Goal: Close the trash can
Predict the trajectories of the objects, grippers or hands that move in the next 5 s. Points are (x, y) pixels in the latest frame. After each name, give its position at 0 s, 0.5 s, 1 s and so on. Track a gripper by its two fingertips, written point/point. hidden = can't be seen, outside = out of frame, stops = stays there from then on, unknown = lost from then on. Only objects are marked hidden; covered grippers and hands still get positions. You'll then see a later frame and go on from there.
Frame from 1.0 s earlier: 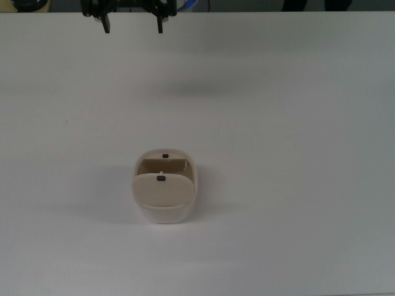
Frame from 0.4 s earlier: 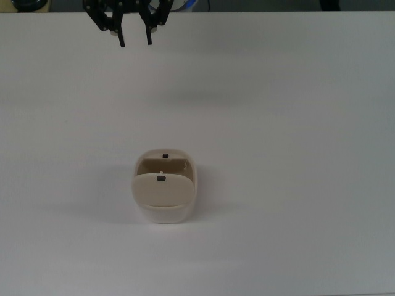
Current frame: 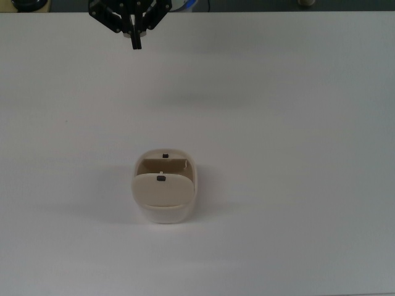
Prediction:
white trash can lid: (163, 190) (163, 190) (163, 190) (163, 187) (164, 180) stops
gripper: (136, 47)/(139, 47) (131, 106)/(132, 106) (138, 174)/(138, 174) (163, 185)/(163, 185) (156, 171)/(157, 171) (156, 166)/(157, 166) (152, 157)/(153, 157) (147, 84)/(147, 84) (136, 40)/(140, 41) (119, 38)/(150, 39) (110, 35)/(158, 36)

